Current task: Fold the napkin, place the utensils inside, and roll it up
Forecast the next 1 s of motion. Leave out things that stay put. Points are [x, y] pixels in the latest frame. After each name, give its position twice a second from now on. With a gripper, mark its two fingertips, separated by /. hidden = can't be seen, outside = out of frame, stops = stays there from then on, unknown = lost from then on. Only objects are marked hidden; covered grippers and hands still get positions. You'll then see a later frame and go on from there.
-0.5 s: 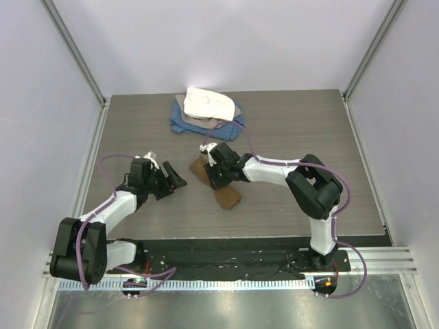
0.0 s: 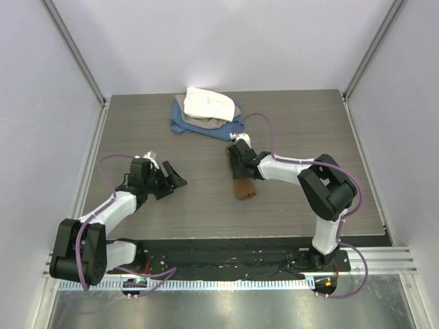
robot's left gripper: [173, 190]/[186, 182] [165, 179]/[181, 169] [142, 160]/[163, 153]
robot's right gripper: [237, 174]/[246, 172] [234, 180]/[253, 175] [262, 146]/[283, 146]

